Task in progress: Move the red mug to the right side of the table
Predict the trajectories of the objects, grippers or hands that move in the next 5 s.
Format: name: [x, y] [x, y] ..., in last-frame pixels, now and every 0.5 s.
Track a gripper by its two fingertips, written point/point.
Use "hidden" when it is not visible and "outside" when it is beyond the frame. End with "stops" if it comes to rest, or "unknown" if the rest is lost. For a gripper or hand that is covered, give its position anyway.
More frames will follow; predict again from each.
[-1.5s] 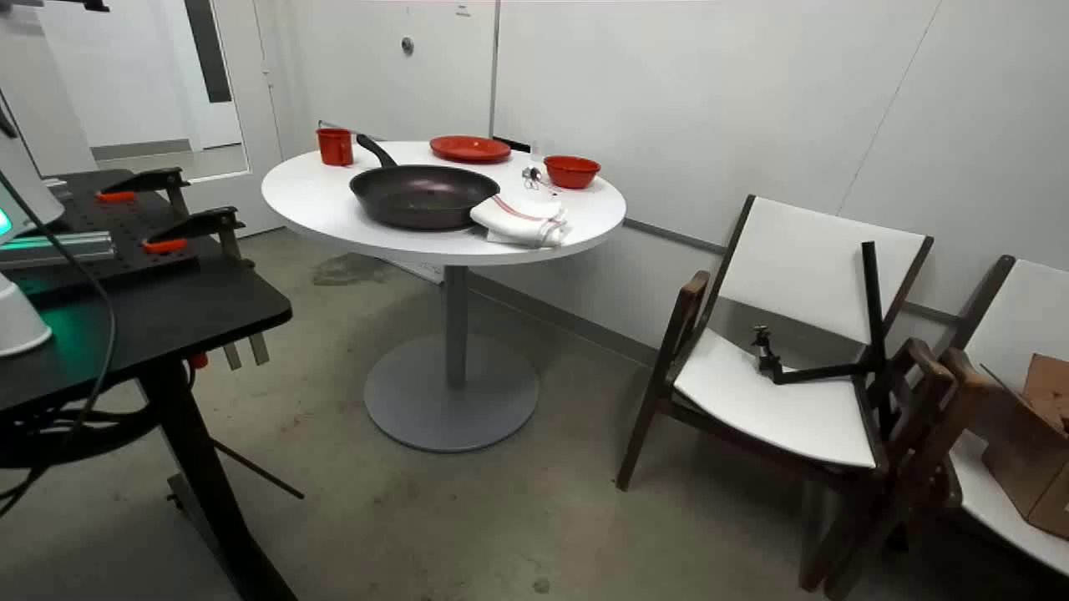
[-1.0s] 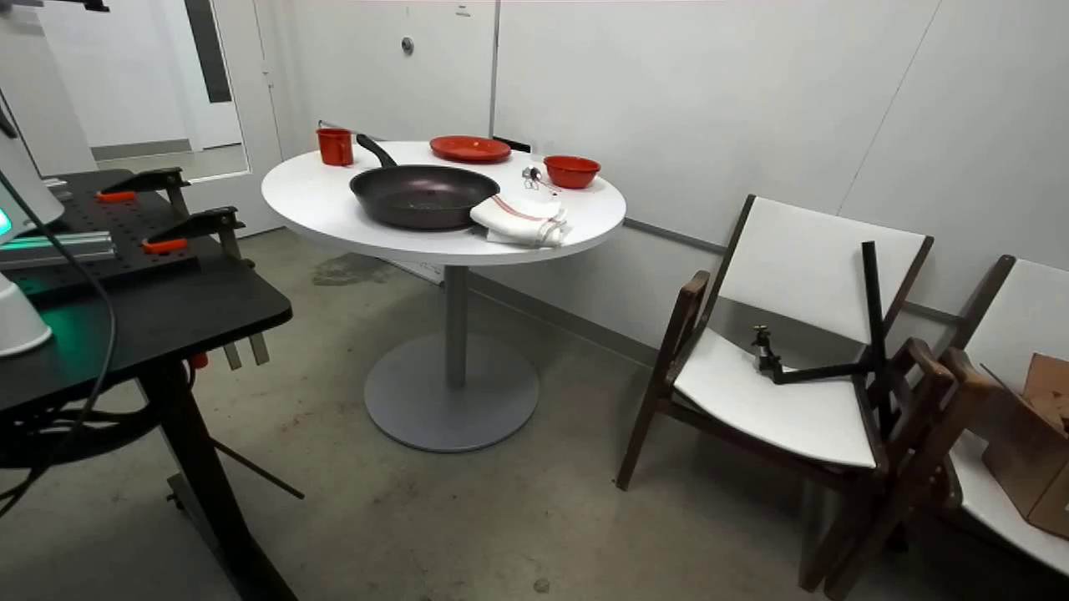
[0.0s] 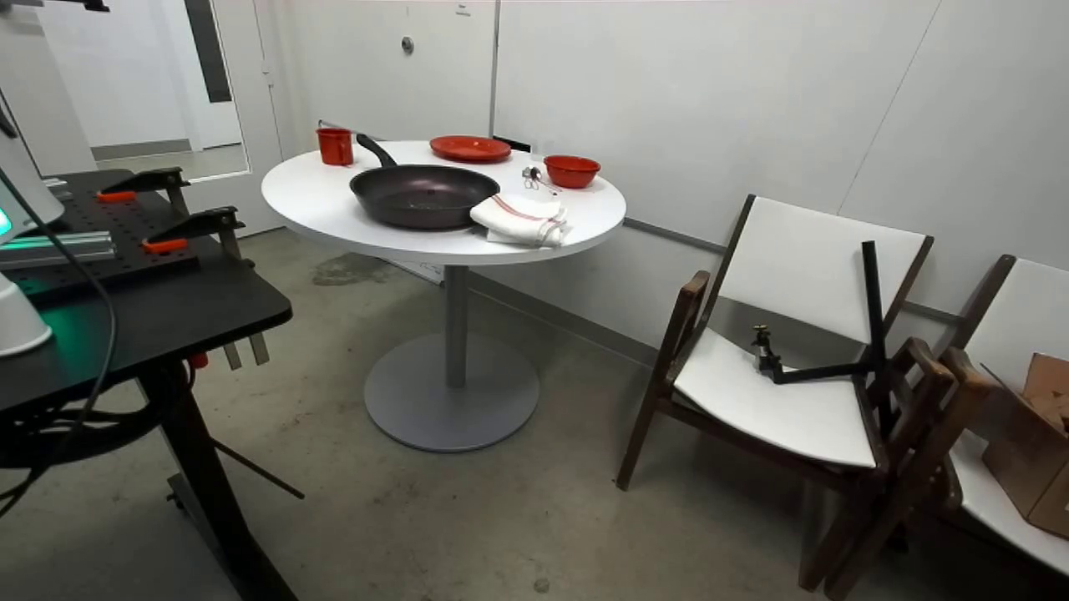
gripper: outside outside [355, 16]/[310, 12] [349, 31]/[303, 29] [351, 31]/[305, 29] [370, 45]/[328, 46] [360, 55]/[322, 56] [358, 66]/[323, 68] [376, 94]/[342, 93] [380, 113]/[346, 111] [375, 125]/[342, 122]

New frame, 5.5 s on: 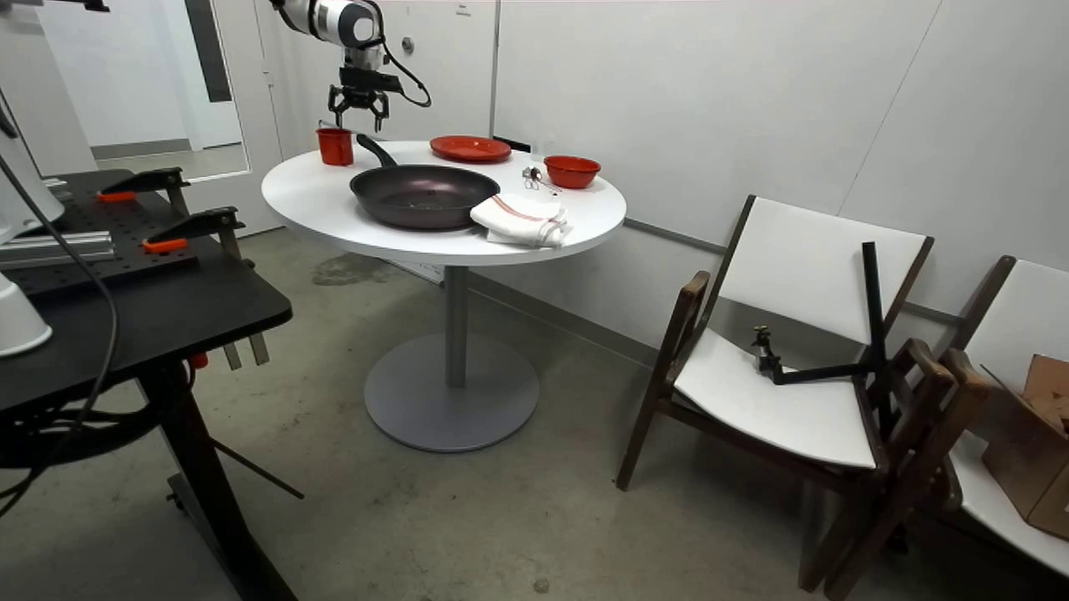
red mug: [336, 147] [336, 147] [338, 146] [340, 146] [341, 139] [351, 99] [376, 68] [412, 56] [445, 46] [459, 51] [461, 64]
gripper: [376, 132]/[342, 129] [370, 145]/[337, 141] [363, 148]/[346, 146] [358, 148]/[356, 147] [359, 140]/[357, 140] [367, 100]/[364, 99] [394, 60]/[391, 60] [434, 50]/[431, 49] [463, 50]/[460, 49] [478, 54]/[476, 53] [478, 72]/[476, 71]

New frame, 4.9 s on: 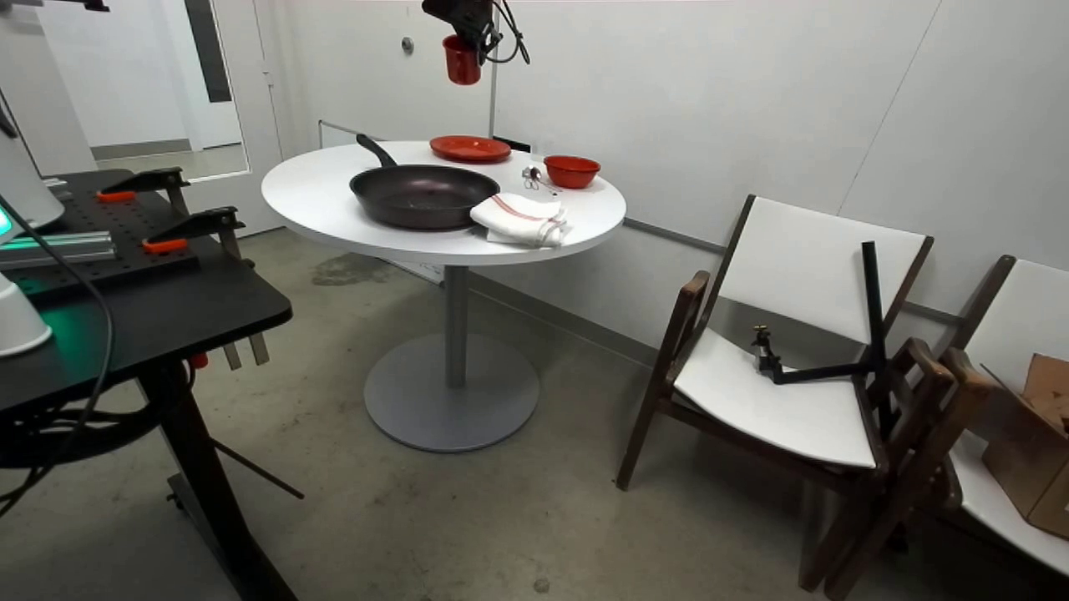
red mug: [463, 60] [458, 74] [459, 77] [478, 87] [497, 98] [513, 106] [518, 119] [518, 140] [520, 160] [521, 167] [518, 169]
gripper: [479, 67]/[477, 66] [475, 81]/[473, 80] [477, 84]/[475, 83] [477, 86]/[475, 85] [508, 102]/[507, 101] [531, 112]/[529, 111] [532, 121]/[530, 120] [530, 148]/[528, 147] [533, 167]/[531, 166] stops

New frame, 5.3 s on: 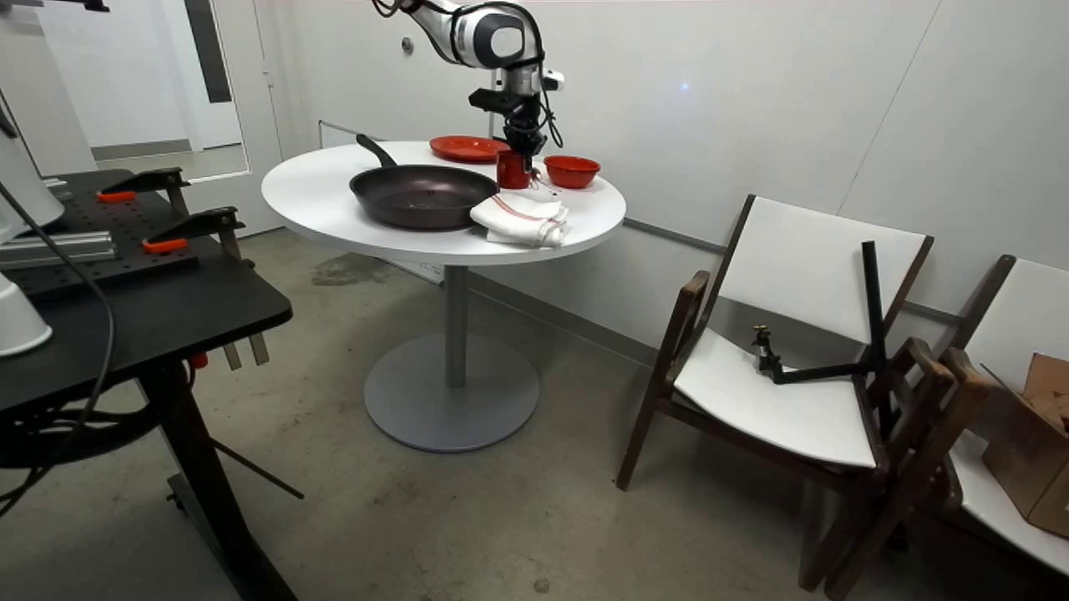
gripper: [527, 173]/[525, 172] [527, 184]/[525, 184] [527, 188]/[525, 188] [531, 189]/[521, 186] [539, 186]/[516, 177] [543, 181]/[518, 172] [557, 152]/[531, 145] [554, 124]/[527, 118] [538, 104]/[509, 101] [512, 90]/[483, 93] [478, 93]/[449, 97]

